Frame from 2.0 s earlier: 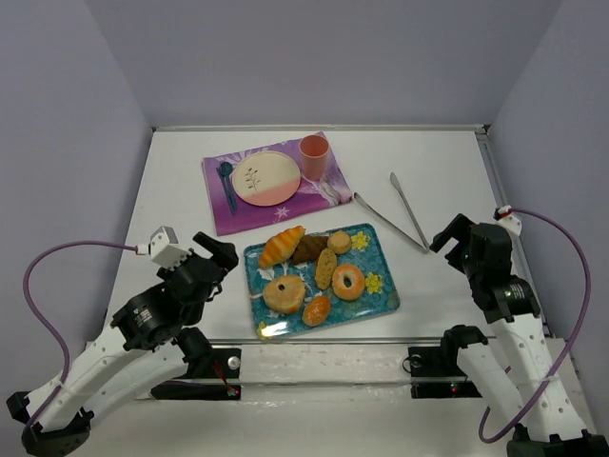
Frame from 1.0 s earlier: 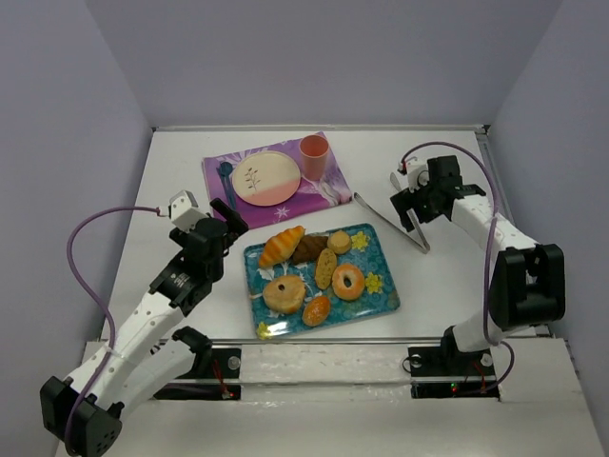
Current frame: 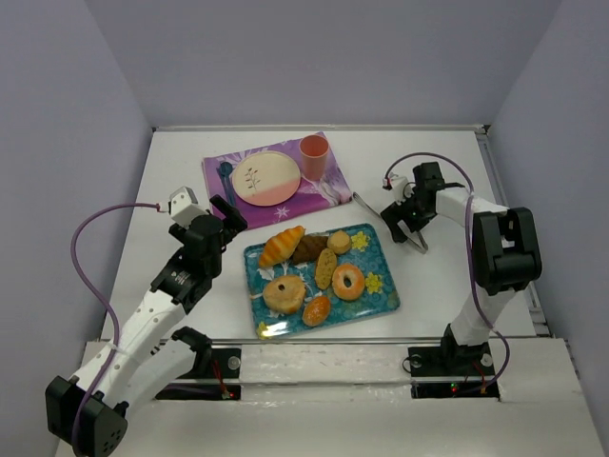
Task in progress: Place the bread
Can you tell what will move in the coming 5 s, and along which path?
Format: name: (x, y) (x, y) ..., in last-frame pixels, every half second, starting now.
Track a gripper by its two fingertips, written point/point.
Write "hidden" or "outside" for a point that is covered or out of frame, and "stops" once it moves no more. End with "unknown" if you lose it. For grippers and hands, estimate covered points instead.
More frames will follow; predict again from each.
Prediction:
metal tongs: (394, 215) (393, 212) (419, 192) (402, 227) (392, 262) (390, 285) (391, 288) (392, 256) (348, 198) (296, 181) (287, 181)
small orange bagel: (348, 282) (348, 282) (348, 282) (348, 282) (348, 282) (348, 282) (348, 278) (347, 240) (302, 175) (259, 170) (252, 176)
robot's right gripper: (396, 239)/(417, 223) (396, 227)/(408, 218) (416, 204)/(422, 202) (401, 235)/(411, 233) (391, 269)/(406, 269) (390, 292)/(405, 294) (391, 298)/(398, 299) (399, 269)/(401, 269) (355, 206)/(357, 206) (291, 177)/(293, 177) (286, 190)/(297, 190)

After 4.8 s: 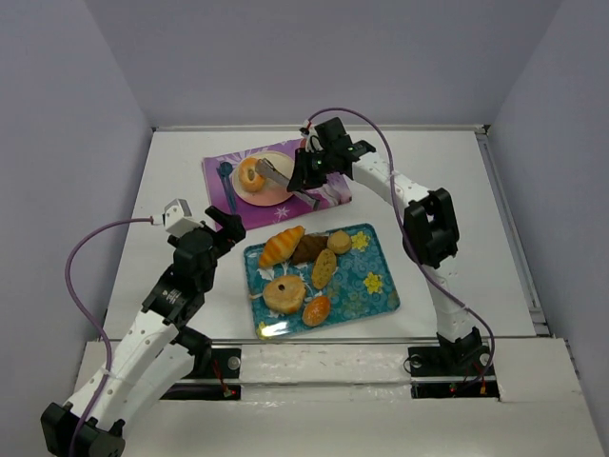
metal tongs: (286, 183) (288, 179) (337, 211) (369, 237) (365, 249) (364, 253) (358, 237) (324, 205) (301, 182) (309, 180) (356, 187)
small round yellow bun: (339, 242) (339, 242) (339, 242) (339, 242) (338, 242) (341, 241) (335, 226) (302, 196) (280, 178) stops
robot's right gripper: (288, 190)/(294, 190) (288, 184)/(300, 184) (328, 191)/(341, 188) (370, 249)/(385, 244) (363, 256)/(379, 251) (362, 261)/(373, 259) (362, 237)/(370, 236) (312, 189)/(318, 188) (298, 188)/(312, 185) (303, 186)/(318, 183) (347, 204)/(363, 199)

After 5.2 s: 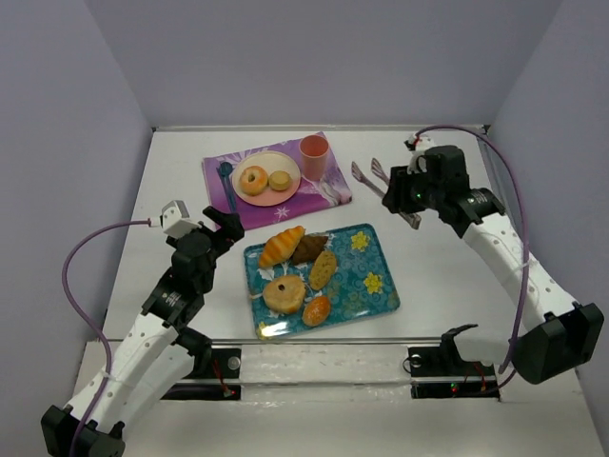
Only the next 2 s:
metal tongs: (384, 192) (406, 206) (410, 212) stops
robot's right gripper: (384, 200)/(400, 197) (407, 216)/(421, 206) (408, 222)/(429, 206) (434, 170)/(469, 171) (442, 217)/(469, 234)

